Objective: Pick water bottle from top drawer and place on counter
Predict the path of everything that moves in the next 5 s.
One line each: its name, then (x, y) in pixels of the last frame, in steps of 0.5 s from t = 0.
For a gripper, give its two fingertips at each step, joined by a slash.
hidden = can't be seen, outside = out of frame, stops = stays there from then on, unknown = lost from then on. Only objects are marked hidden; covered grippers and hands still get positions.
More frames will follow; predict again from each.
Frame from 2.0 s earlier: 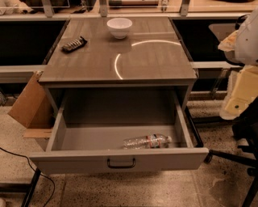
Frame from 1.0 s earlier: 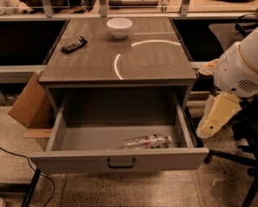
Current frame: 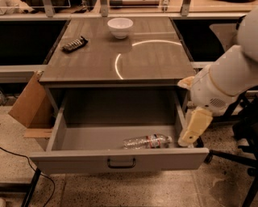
clear plastic water bottle: (147, 142) (147, 142) (147, 142) (147, 142) (147, 142) (147, 142) (147, 142) (147, 142) (147, 142) (145, 138) (145, 136)
robot gripper with yellow fingers: (178, 84)/(182, 144) (162, 99)/(170, 152) (156, 103)/(165, 152) (154, 101)/(164, 147) (153, 98)/(164, 142) (149, 98)/(160, 141) (144, 101)/(156, 144) (141, 106)/(153, 147) (138, 111)/(150, 150) (136, 121)/(142, 147) (136, 126)/(140, 143)

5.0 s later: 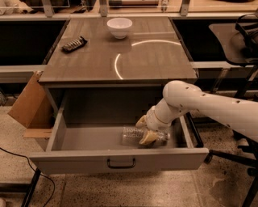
clear plastic water bottle: (145, 136) (152, 131) (161, 121) (169, 110) (178, 99) (176, 77) (175, 65) (171, 60) (166, 50) (163, 47) (159, 46)
robot gripper with yellow fingers: (136, 126)/(140, 143) (143, 121)/(147, 139) (151, 112)/(155, 130) (160, 100)/(164, 119) (169, 87)/(173, 108) (167, 65)/(171, 87) (166, 52)/(172, 76) (162, 47)/(166, 70) (159, 38)/(160, 60) (157, 36)/(157, 55) (156, 31)/(156, 55)

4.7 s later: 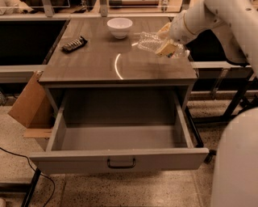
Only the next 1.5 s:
clear plastic water bottle: (162, 46) (157, 46) (152, 46) (148, 46)
robot gripper with yellow fingers: (156, 35)/(156, 54) (156, 28)/(155, 56) (156, 22)/(154, 59) (156, 18)/(153, 60)

